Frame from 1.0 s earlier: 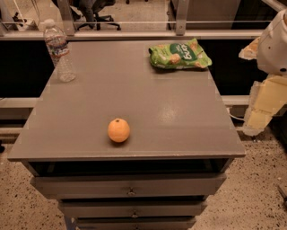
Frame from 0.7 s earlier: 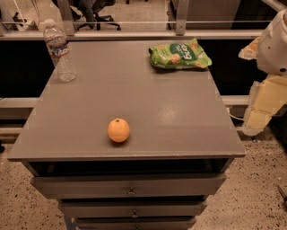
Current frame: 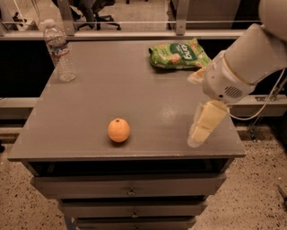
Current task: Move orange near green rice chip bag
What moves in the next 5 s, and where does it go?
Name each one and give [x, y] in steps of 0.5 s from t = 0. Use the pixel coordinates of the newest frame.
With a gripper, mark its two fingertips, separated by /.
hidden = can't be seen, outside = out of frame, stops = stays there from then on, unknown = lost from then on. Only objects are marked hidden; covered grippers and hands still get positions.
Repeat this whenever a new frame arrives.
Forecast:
orange: [119, 130] [119, 130] [119, 130] [119, 130] [119, 130] [119, 131] [134, 120] [157, 98] [183, 66] [183, 66] [182, 57]
robot gripper with yellow fingers: [192, 144]/[189, 80] [158, 151]/[158, 92] [139, 152]/[141, 94] [125, 153]/[131, 98] [116, 154]/[122, 105] [113, 143]/[117, 115] [126, 128]/[130, 108] [150, 106]/[154, 87] [175, 75]/[181, 54] [175, 73]/[181, 54] [174, 64]/[182, 46]

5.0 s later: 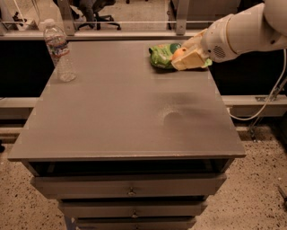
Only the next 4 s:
orange: [182, 57] [181, 54] [180, 58] [179, 61] [178, 66] [178, 70] [177, 73] [176, 76] [181, 75]
robot gripper with yellow fingers: [174, 64]/[182, 46] [174, 61]/[181, 45] [174, 64]/[182, 49] [172, 67]/[180, 53] [171, 69]/[180, 54] [172, 71]/[185, 52] [176, 74]/[195, 47] [179, 77]/[205, 42] [191, 77]/[219, 38]

